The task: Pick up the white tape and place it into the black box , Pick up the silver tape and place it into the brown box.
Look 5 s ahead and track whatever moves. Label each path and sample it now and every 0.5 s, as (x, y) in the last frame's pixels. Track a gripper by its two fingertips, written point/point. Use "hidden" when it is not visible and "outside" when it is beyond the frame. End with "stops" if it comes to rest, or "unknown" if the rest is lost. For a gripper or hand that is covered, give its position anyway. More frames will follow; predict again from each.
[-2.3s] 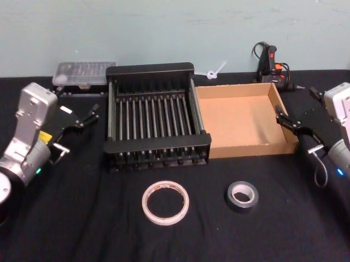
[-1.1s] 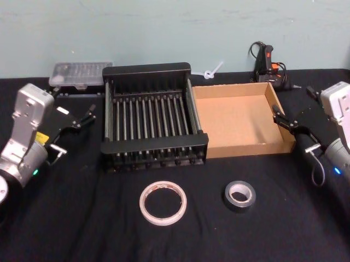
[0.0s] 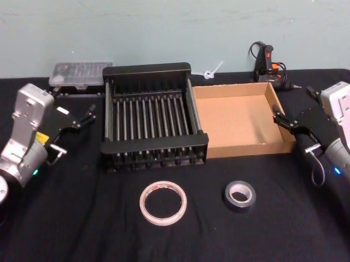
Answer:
robot's right gripper: (278, 105)/(310, 90) (272, 106)/(304, 91) (258, 116)/(289, 101) (249, 140)/(278, 124) (246, 164)/(274, 146) (244, 181)/(270, 163) (241, 187)/(266, 169) (240, 186)/(265, 168) (239, 190)/(263, 172) stops

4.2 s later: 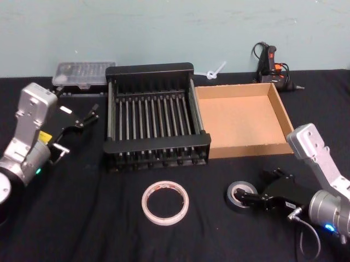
silver tape roll: (241, 196) (242, 195) (243, 194) (244, 193) (243, 190) (245, 173) (250, 136) (249, 114) (245, 112) (240, 110) (240, 114)
robot's right gripper: (238, 190)/(263, 173) (238, 190)/(263, 172) (242, 187)/(259, 174) (249, 183)/(254, 179) (250, 182)/(254, 179) (252, 163)/(257, 160) (258, 126)/(263, 124) (258, 101)/(263, 99) (250, 99)/(254, 97) (247, 102)/(252, 100) (244, 102)/(254, 98)

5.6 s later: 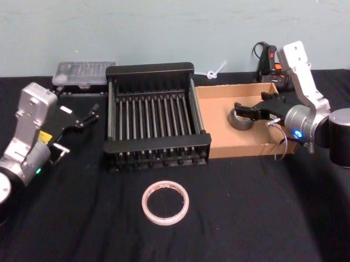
robot's right gripper: (236, 105)/(262, 96) (236, 105)/(262, 96) (236, 101)/(263, 90) (240, 115)/(266, 100) (234, 153)/(258, 133) (212, 174)/(232, 152) (185, 183)/(203, 158) (165, 189)/(182, 162) (165, 194)/(181, 168) (164, 195)/(180, 169) (163, 199)/(179, 173)

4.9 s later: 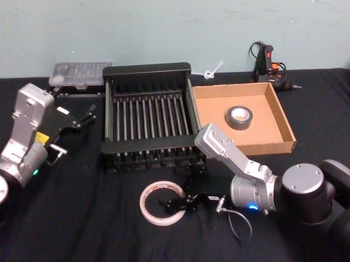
white tape roll: (165, 203) (165, 203) (164, 202) (166, 202) (169, 206) (171, 194) (175, 166) (176, 133) (170, 120) (165, 107) (161, 97)
robot's right gripper: (163, 199)/(179, 172) (164, 199)/(180, 173) (165, 196)/(177, 176) (170, 189)/(174, 182) (172, 187)/(174, 184) (174, 175)/(176, 172) (179, 145)/(181, 142) (183, 114)/(185, 111) (182, 93)/(185, 90) (177, 79)/(180, 77) (175, 86)/(178, 85)

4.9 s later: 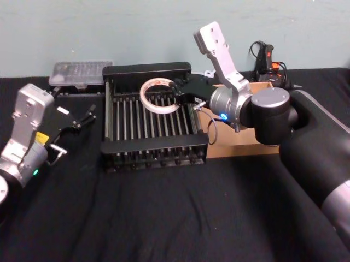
white tape roll: (161, 96) (162, 100) (166, 114) (168, 120) stops
robot's right gripper: (175, 85)/(178, 83) (176, 89)/(178, 87) (171, 90)/(181, 85) (165, 93)/(186, 82) (166, 94)/(191, 81) (189, 83)/(216, 70) (229, 76)/(259, 65) (243, 93)/(273, 83) (243, 96)/(273, 87) stops

